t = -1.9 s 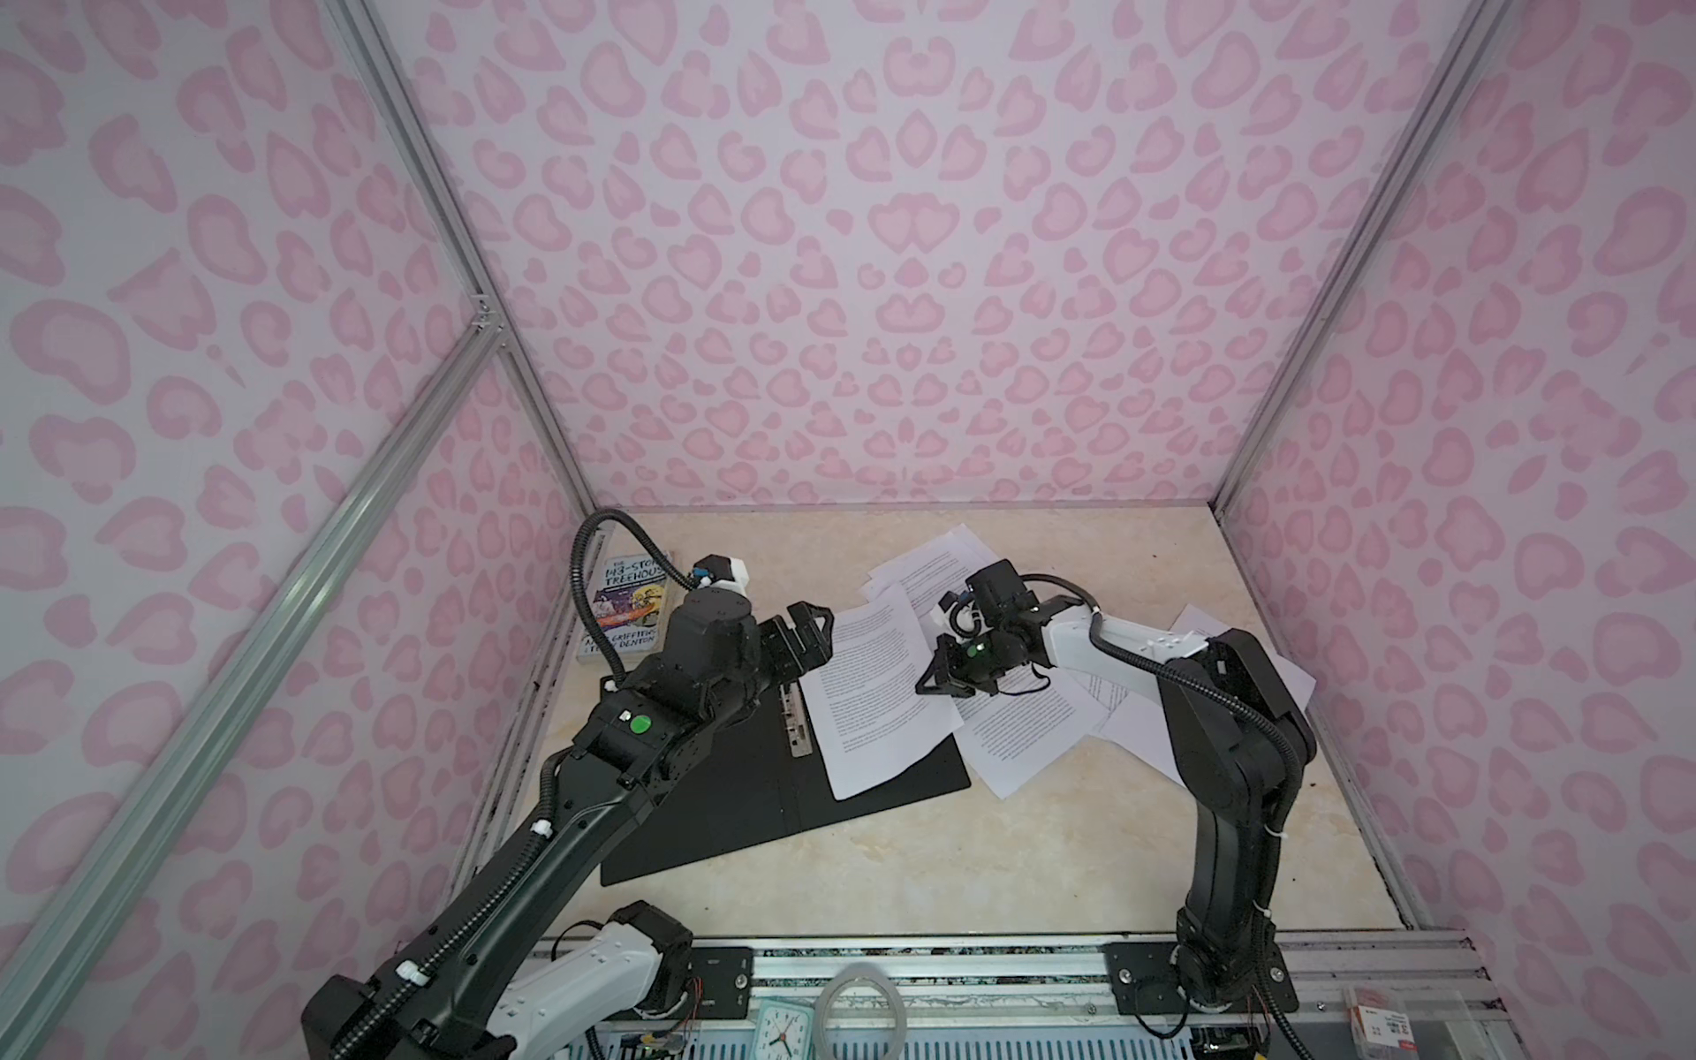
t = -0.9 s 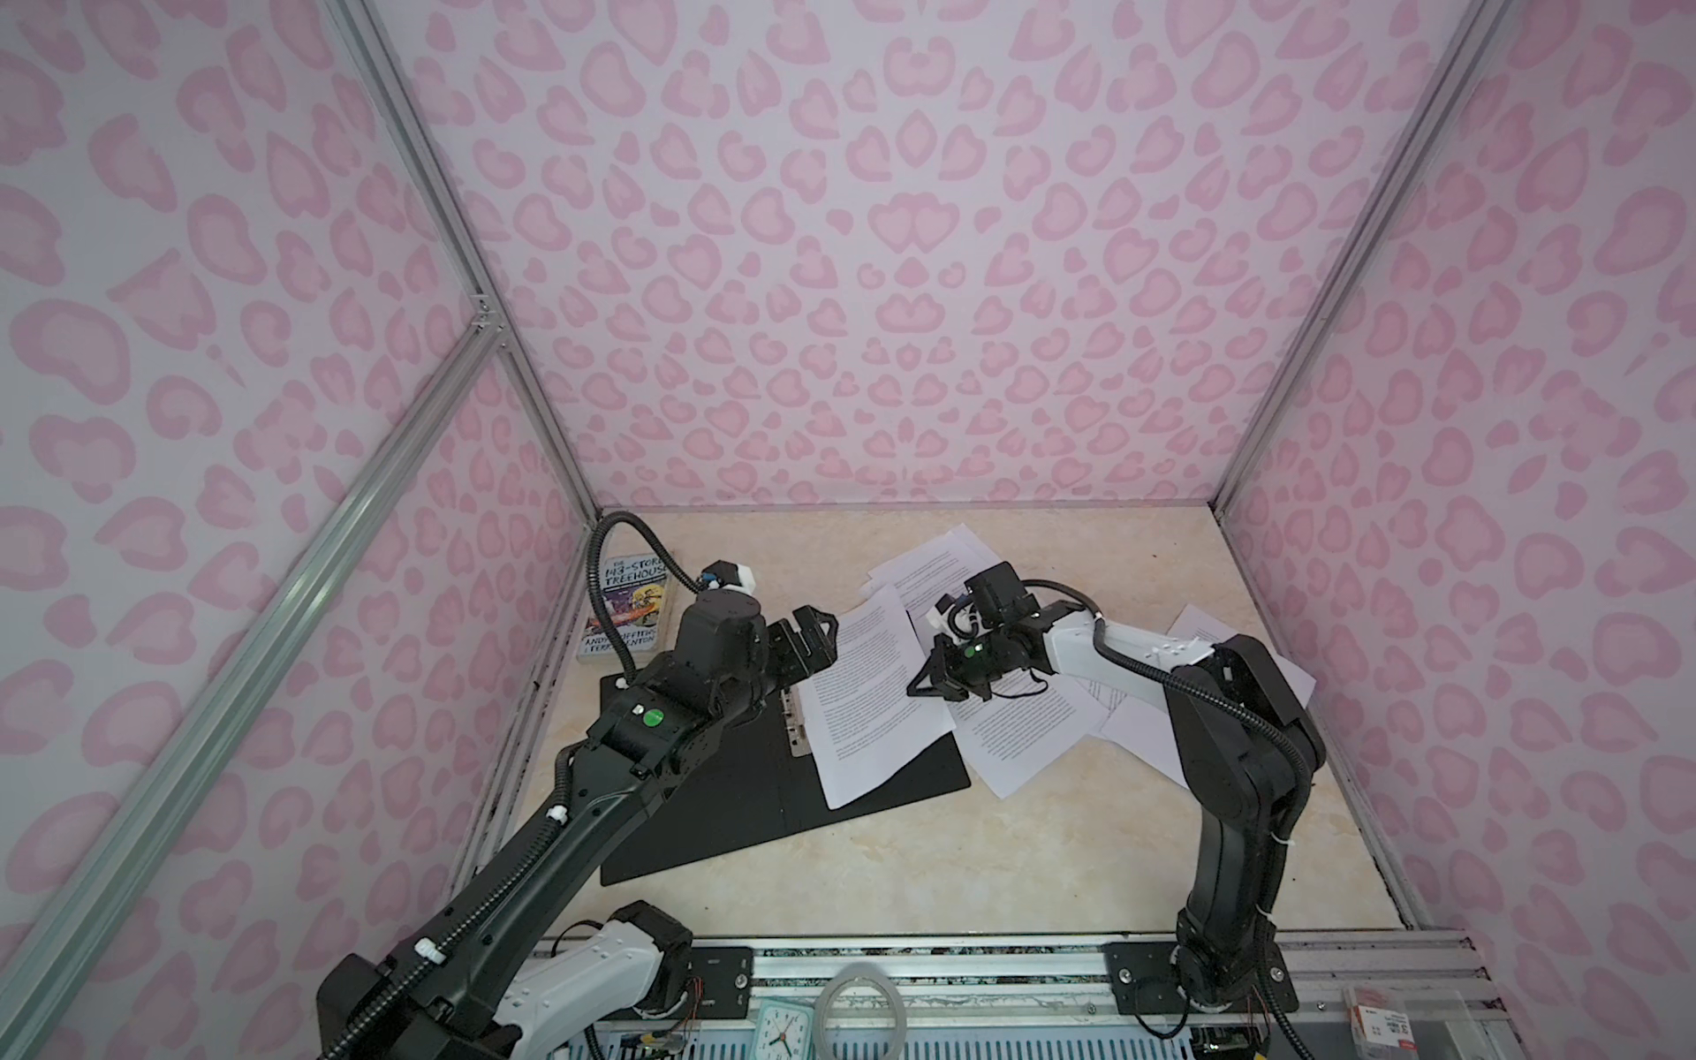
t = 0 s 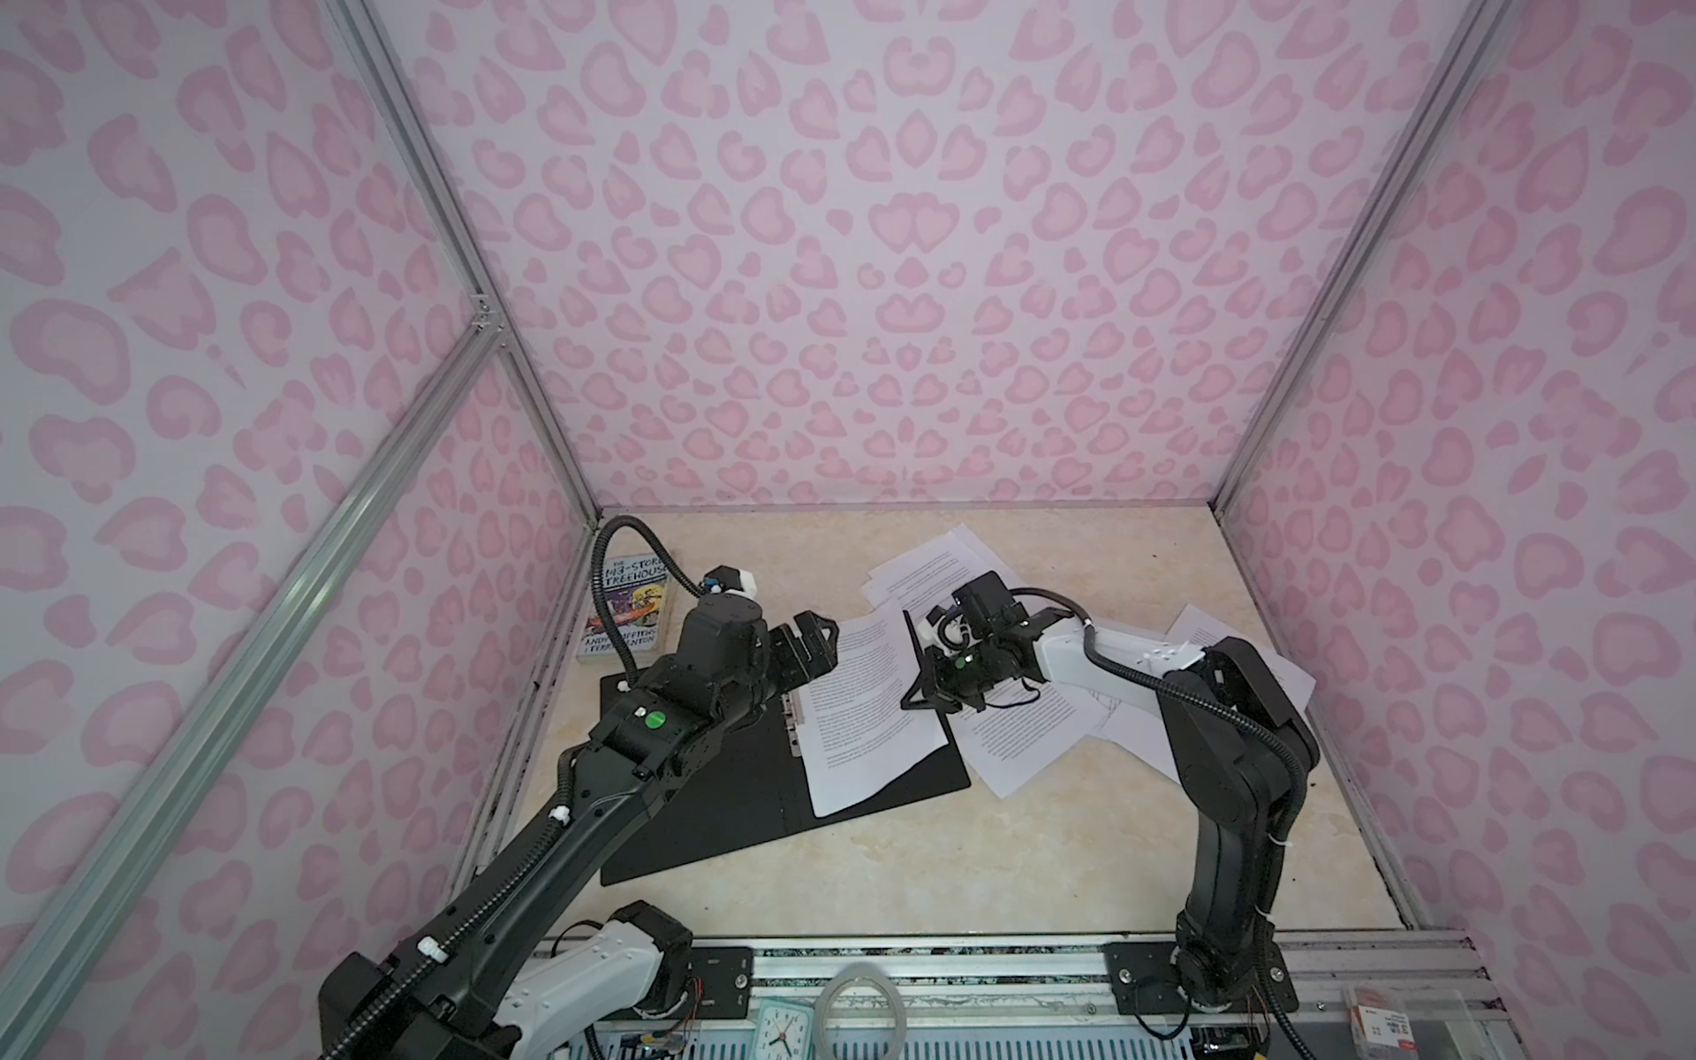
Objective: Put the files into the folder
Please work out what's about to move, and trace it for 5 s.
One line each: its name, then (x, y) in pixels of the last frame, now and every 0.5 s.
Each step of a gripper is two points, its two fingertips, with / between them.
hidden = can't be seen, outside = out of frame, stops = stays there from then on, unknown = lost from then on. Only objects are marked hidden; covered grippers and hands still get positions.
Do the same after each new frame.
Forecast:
printed paper sheet: (1002, 689) (1002, 689) (1002, 689) (1002, 689) (1002, 689) (1002, 689) (1002, 689) (1002, 689) (1001, 689) (999, 689) (1031, 635)
robot's left gripper: (777, 654)/(834, 626) (776, 655)/(834, 628) (776, 656)/(834, 629) (777, 657)/(834, 629) (777, 657)/(834, 630) (774, 656)/(832, 629) (776, 657)/(834, 630) (781, 658)/(840, 631) (783, 656)/(842, 628) (788, 648)/(846, 620) (778, 602)/(844, 592)
robot's right gripper: (901, 705)/(903, 706) (904, 709)/(906, 710) (911, 715)/(913, 716) (908, 710)/(909, 711) (900, 710)/(917, 714) (958, 678)/(987, 686) (1076, 687)/(1103, 709) (1082, 702)/(1107, 726) (1068, 695)/(1086, 715) (1056, 697)/(1060, 701) (1068, 597)/(1070, 598)

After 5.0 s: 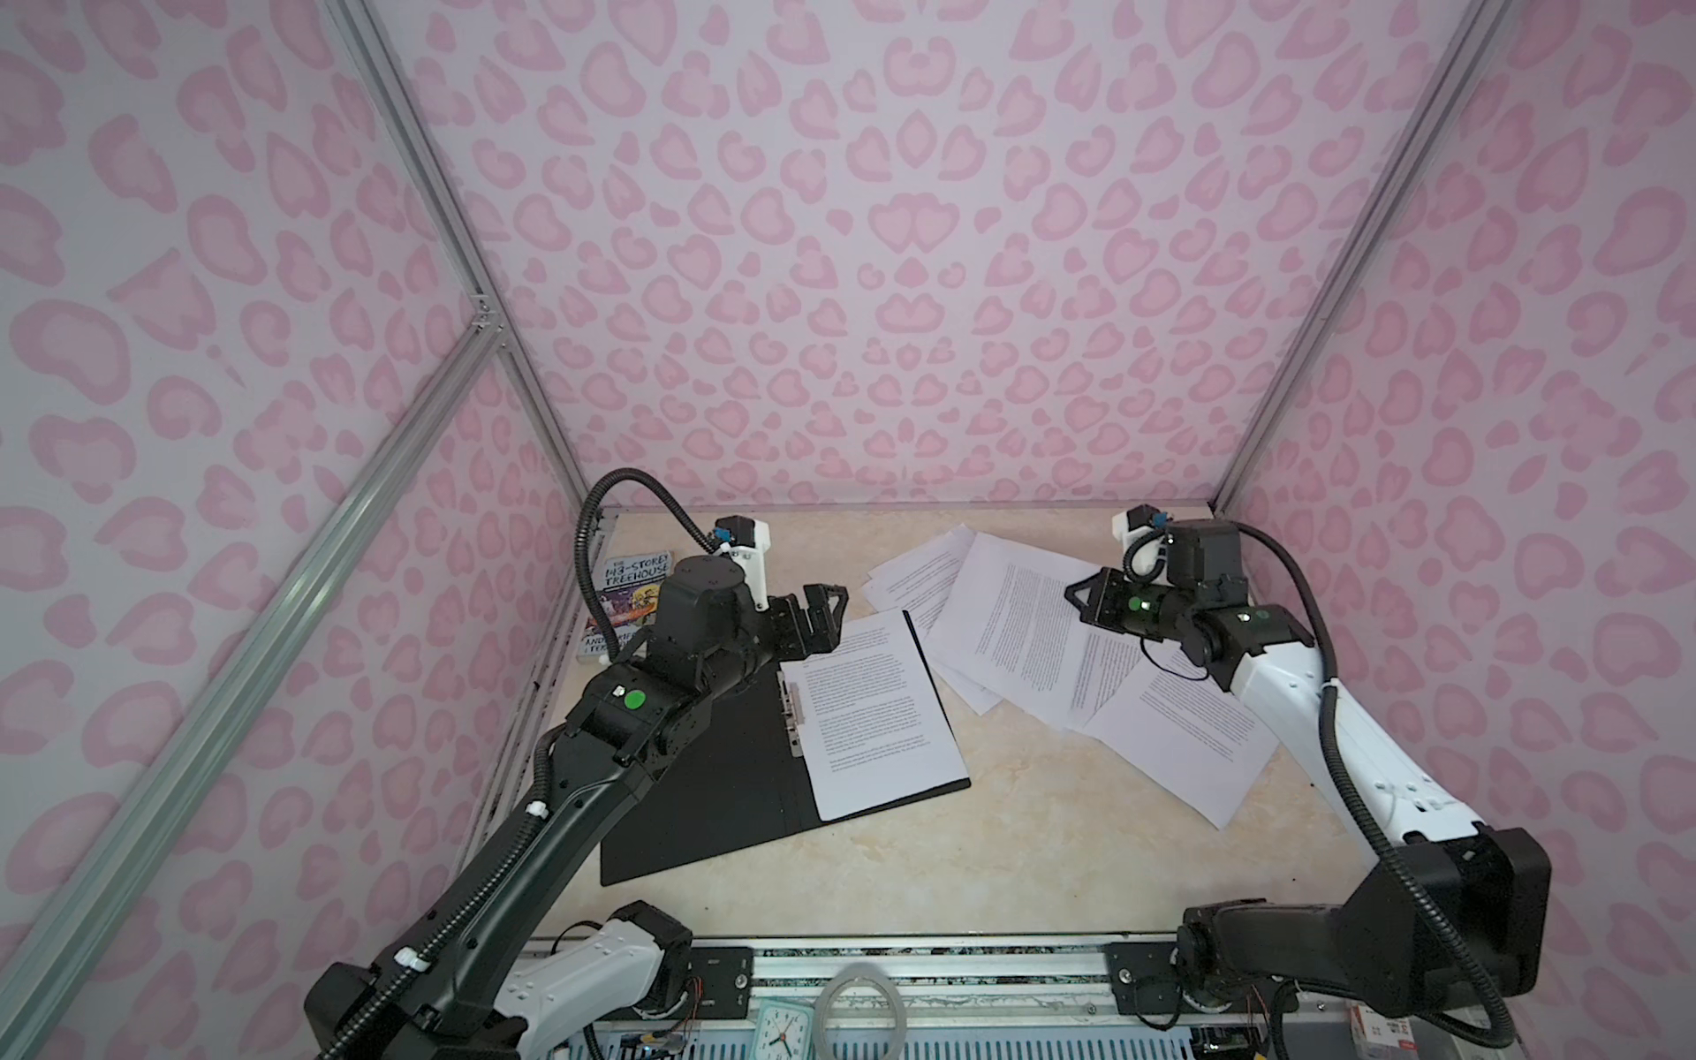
printed paper sheet: (1034, 631) (986, 580) (942, 628) (939, 657) (955, 664) (963, 665) (939, 649) (910, 630) (837, 690) (806, 727) (790, 736)
robot's left gripper: (777, 598)/(844, 592) (799, 538)/(865, 594) (837, 550)/(884, 622) (872, 591)/(889, 623) (892, 603)/(901, 620) (894, 601)/(911, 634) (909, 624)/(910, 626) (884, 591)/(885, 592) (781, 655)/(782, 654) (739, 694)/(740, 693) (714, 716)/(715, 716)
robot's right gripper: (1065, 589)/(1066, 589) (985, 557)/(986, 556) (957, 595)/(958, 593) (944, 611)/(945, 609) (951, 617)/(952, 616) (952, 623)/(952, 621) (945, 621)/(946, 619) (957, 558)/(1016, 516) (910, 549)/(965, 540) (865, 605)/(916, 605) (844, 686)/(894, 678)

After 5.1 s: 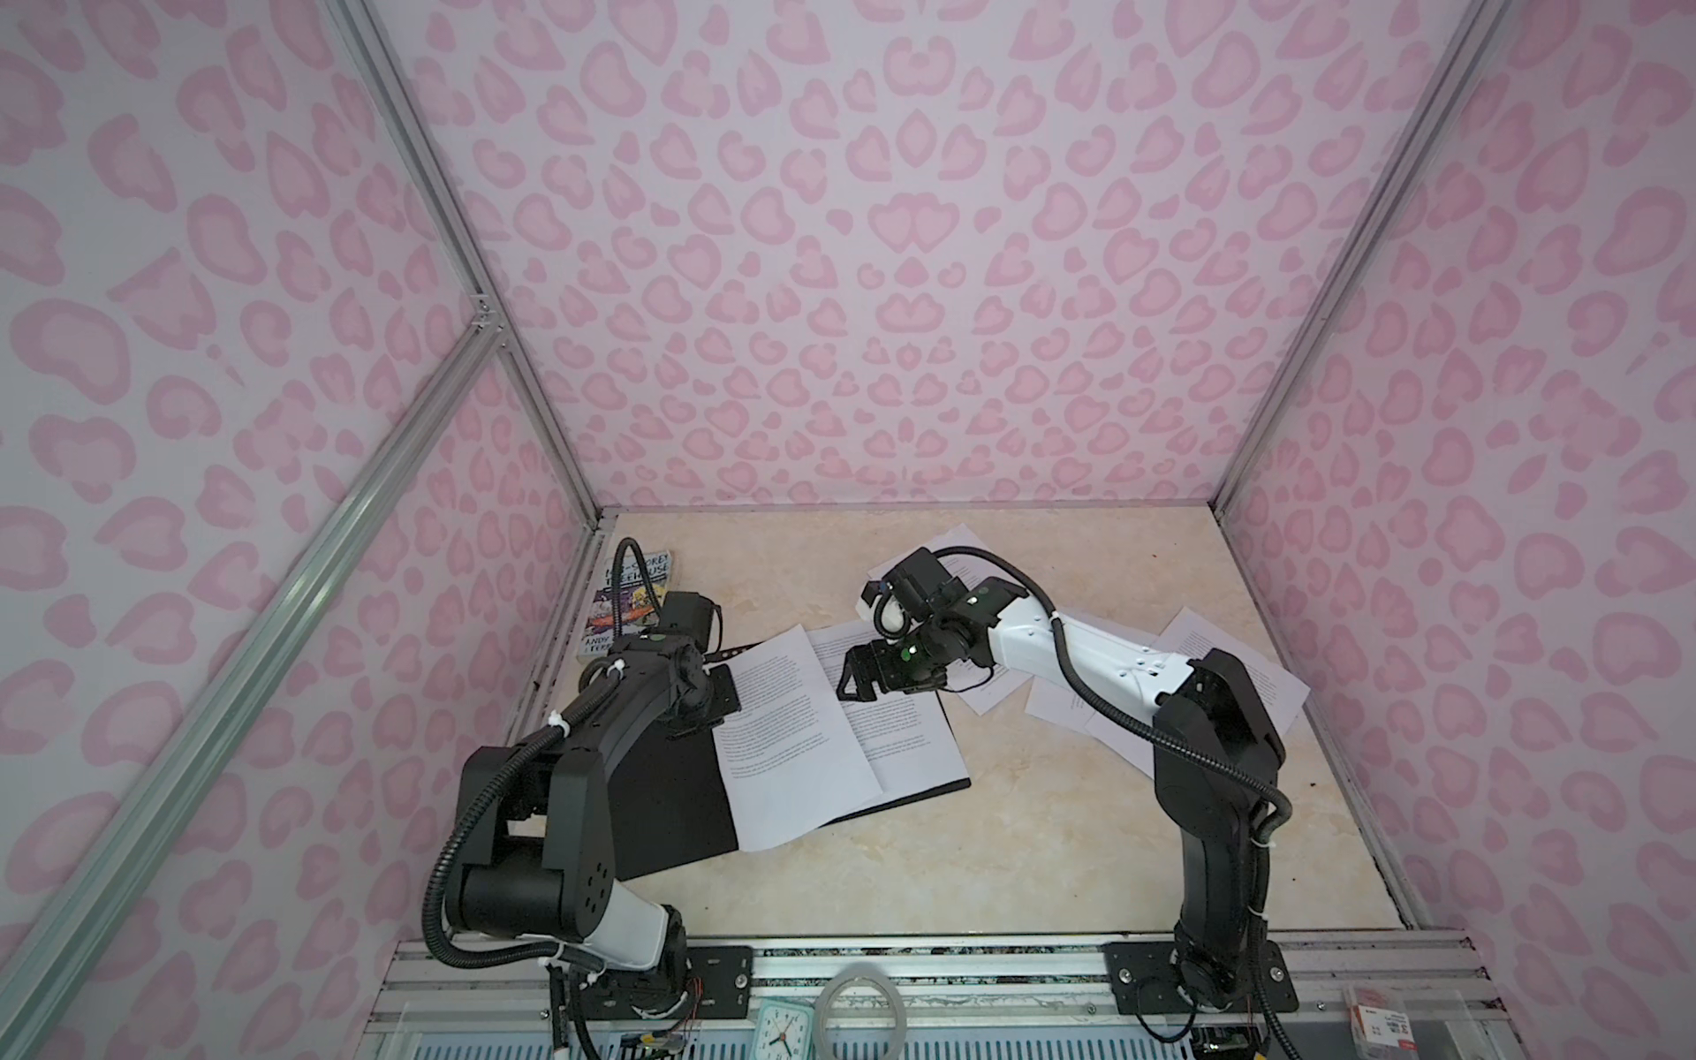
printed paper sheet: (787, 737) (790, 739) (792, 743) (792, 745) (807, 738) (838, 725) (869, 712) stops
robot's left gripper: (713, 718)/(714, 718) (713, 724)/(714, 724) (716, 725)/(718, 724) (722, 723)/(724, 723) (725, 721)/(726, 720) (701, 672)/(758, 640) (727, 652)/(782, 618) (733, 664)/(788, 630) stops
robot's right gripper: (841, 694)/(889, 686) (826, 726)/(860, 721) (814, 736)/(838, 734) (817, 739)/(836, 738) (828, 738)/(829, 738) (888, 698)/(889, 698) (943, 699)/(944, 699) (922, 696)/(923, 696) (916, 696)/(917, 696) stops

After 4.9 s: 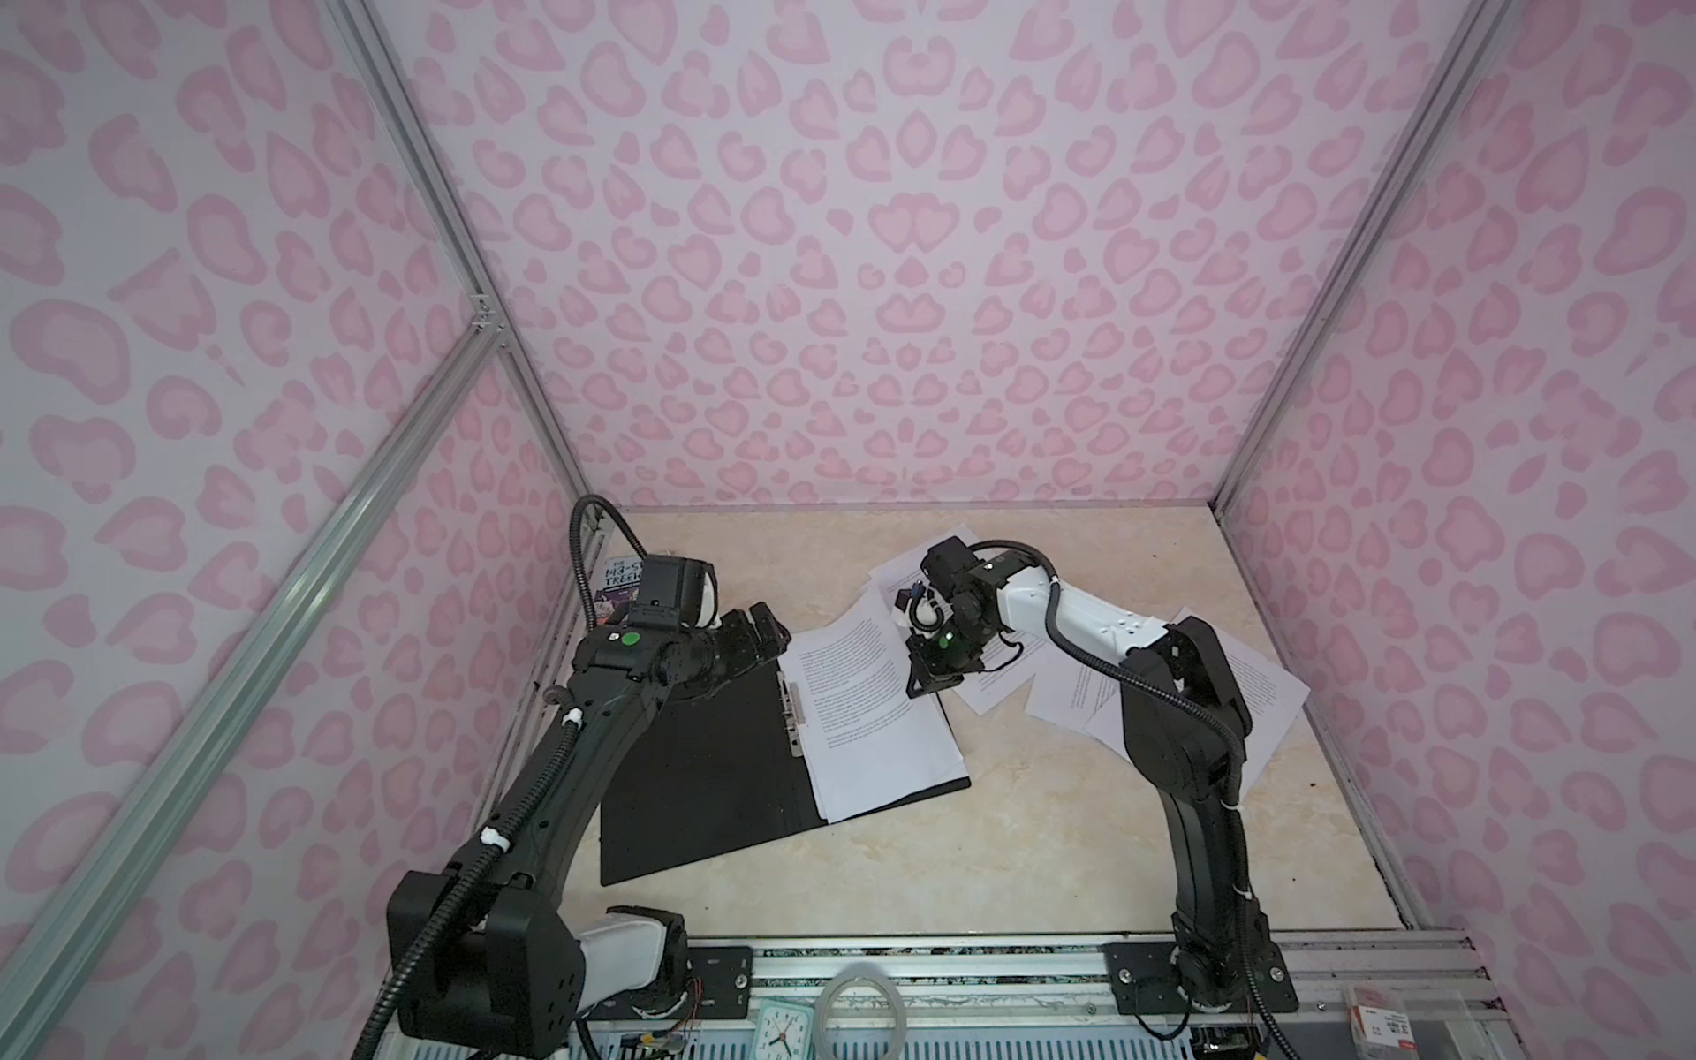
printed paper sheet: (972, 623) (972, 623) (972, 623) (972, 623) (972, 623) (972, 623) (972, 623) (972, 623) (972, 623) (972, 623) (987, 591)
robot's left gripper: (733, 670)/(788, 636) (734, 672)/(789, 637) (734, 672)/(789, 637) (734, 671)/(789, 636) (735, 665)/(790, 630) (746, 665)/(800, 630) (749, 664)/(803, 629) (750, 665)/(803, 630) (749, 670)/(803, 635) (749, 671)/(803, 635) (759, 643)/(809, 605)
robot's right gripper: (909, 695)/(910, 694) (904, 698)/(906, 698) (900, 699)/(909, 698) (897, 708)/(920, 703) (989, 646)/(1027, 649) (1062, 612)/(1092, 631) (1052, 618)/(1078, 638) (1044, 617)/(1066, 638) (1032, 614)/(1051, 632) (1022, 631)/(1031, 639) (1035, 588)/(1036, 589)

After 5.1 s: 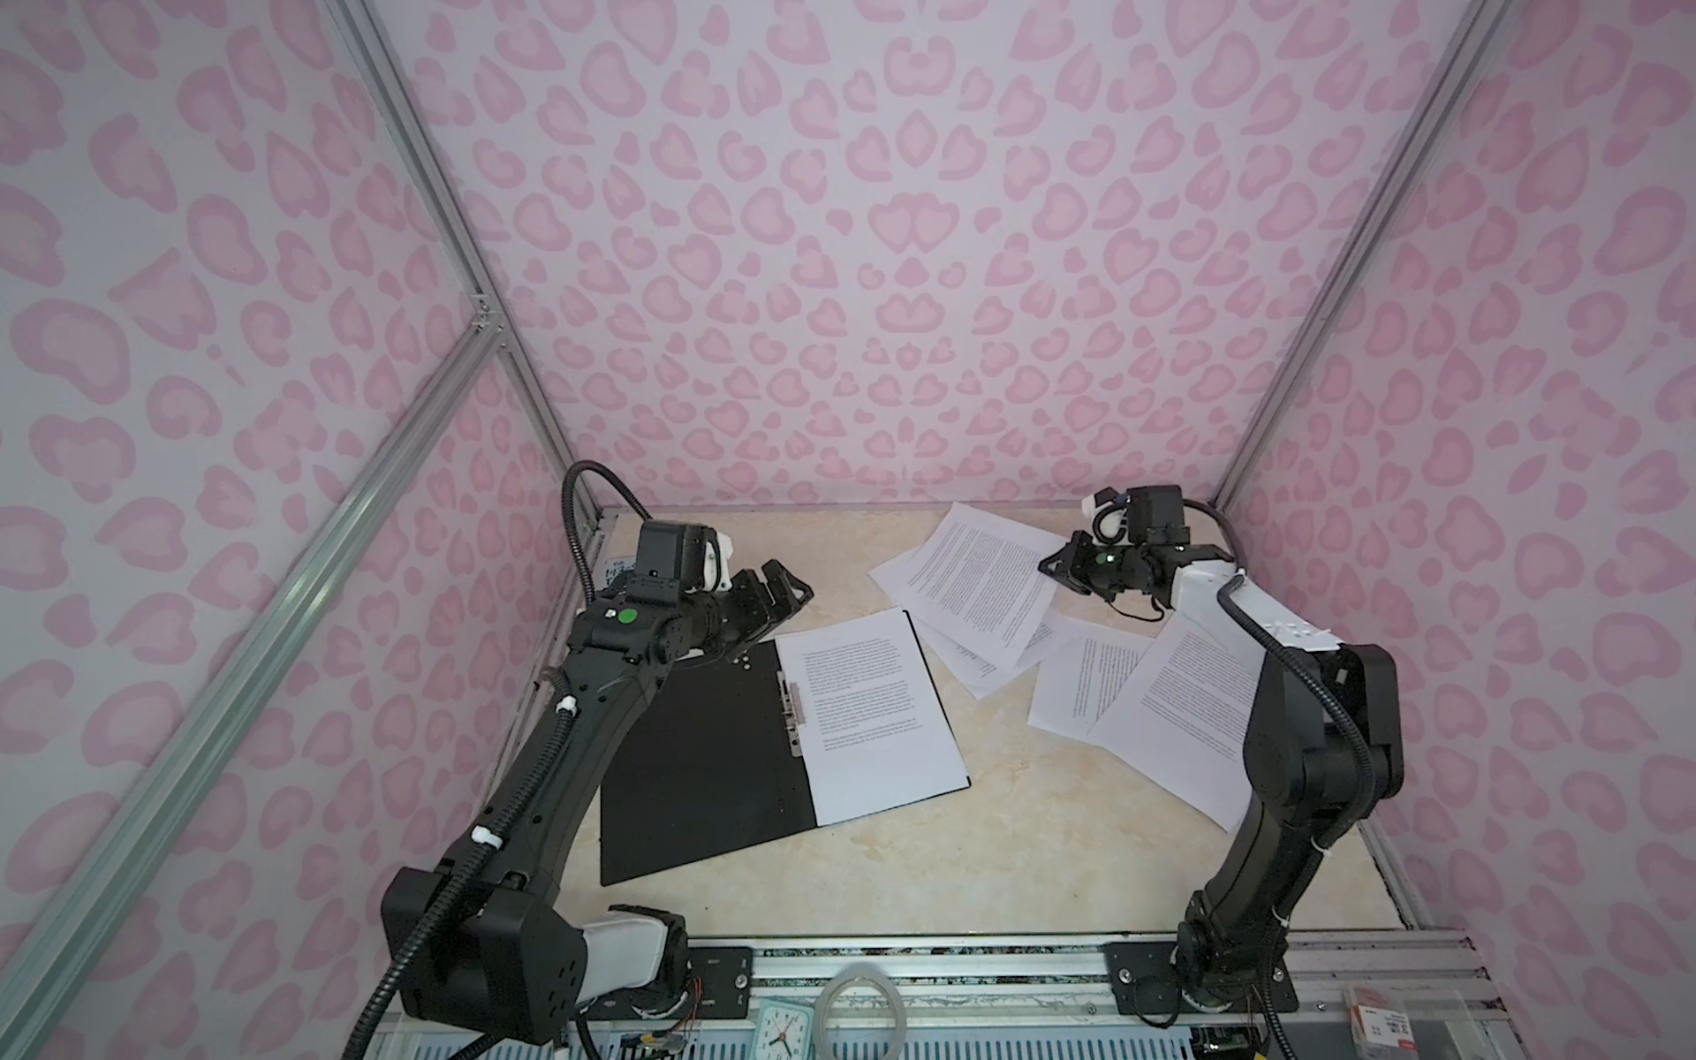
printed paper sheet: (991, 583) (991, 565) (919, 587) (899, 611) (902, 625) (905, 634) (901, 636) (877, 671) (814, 717) (792, 724) (793, 729)
robot's left gripper: (762, 628)/(812, 591) (812, 547)/(872, 555) (832, 518)/(884, 589) (859, 549)/(889, 605) (864, 553)/(889, 597) (886, 580)/(896, 601) (898, 606)/(899, 608) (848, 633)/(850, 634) (740, 695)/(741, 695) (714, 714)/(715, 713) (710, 718)/(711, 717)
robot's right gripper: (1039, 563)/(1040, 564) (999, 533)/(1001, 533) (960, 565)/(961, 563) (958, 573)/(959, 570) (954, 589)/(955, 586) (951, 590)/(953, 586) (944, 599)/(957, 567) (960, 527)/(1022, 501) (909, 615)/(959, 615) (848, 690)/(900, 685) (831, 709)/(874, 705)

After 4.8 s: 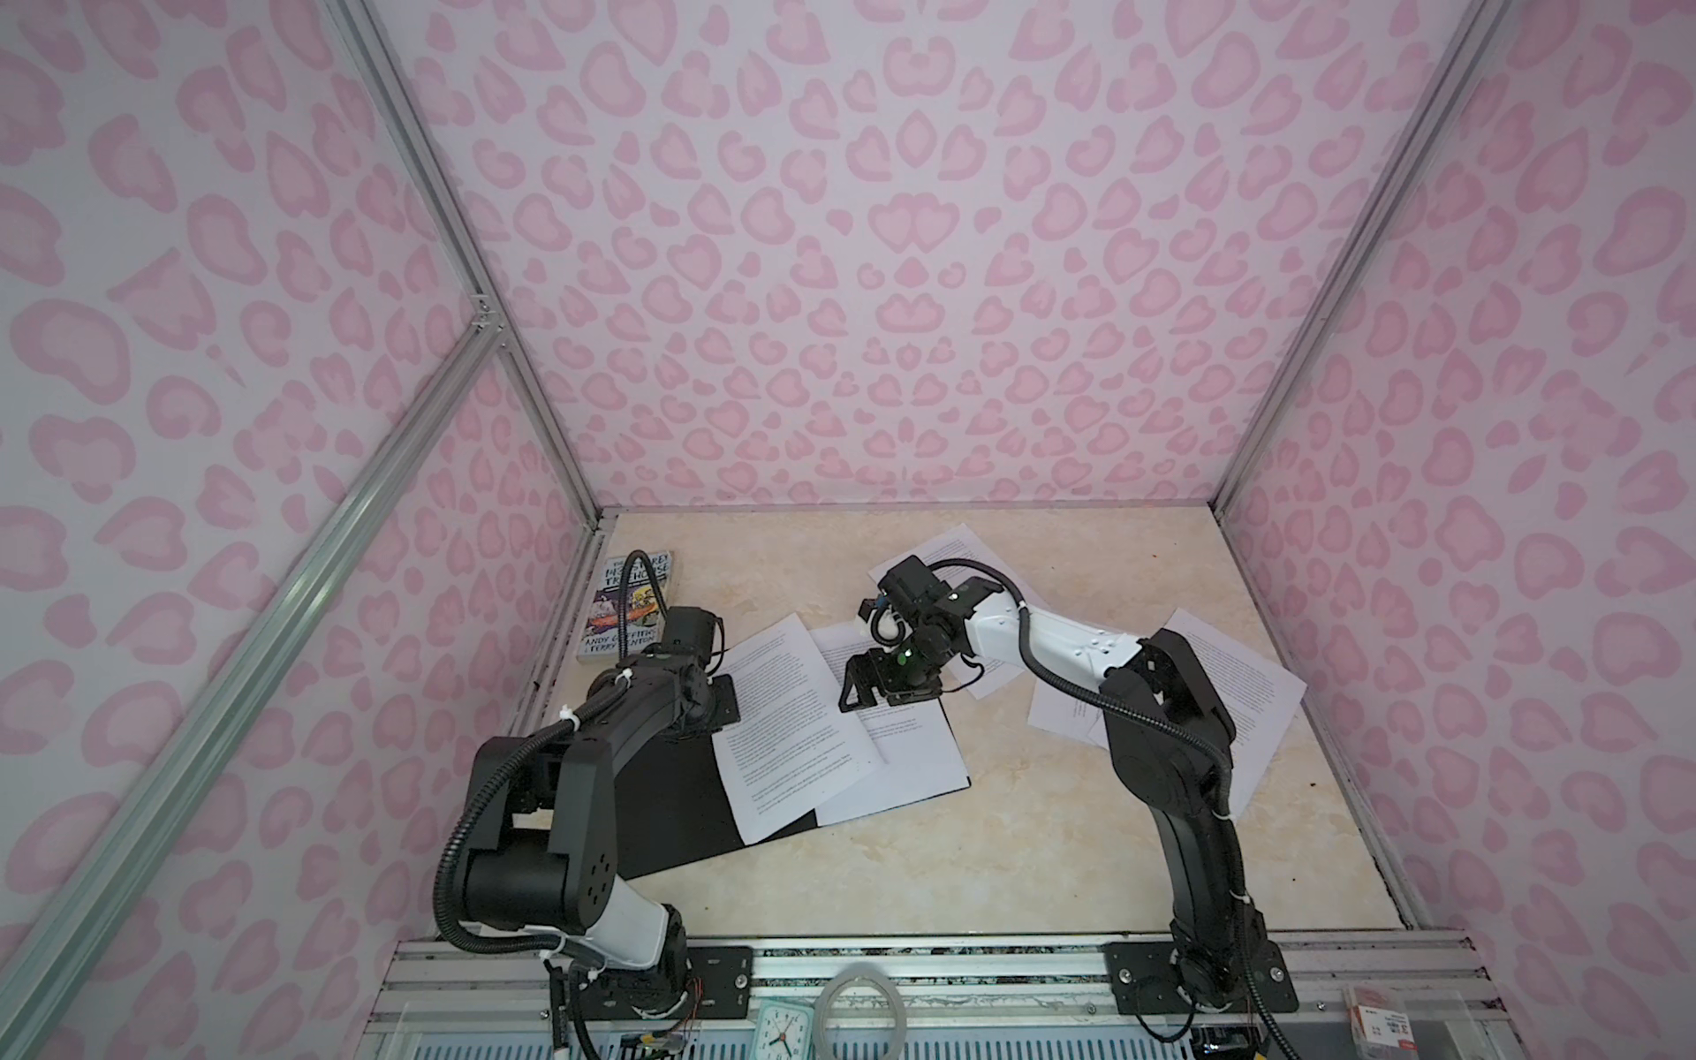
printed paper sheet: (792, 729) (794, 730) (795, 731) (797, 731) (798, 710) (874, 703) (886, 704) (880, 708) stops
robot's left gripper: (711, 719)/(713, 719) (713, 720)/(714, 719) (715, 721)/(717, 721) (718, 721)/(720, 721) (720, 701)/(729, 698) (722, 625)/(782, 601) (761, 635)/(820, 612) stops
robot's right gripper: (842, 707)/(887, 702) (821, 714)/(859, 710) (813, 713)/(841, 712) (815, 715)/(830, 716) (827, 709)/(828, 709) (915, 684)/(916, 684) (915, 688)/(916, 688) (911, 698)/(913, 698) stops

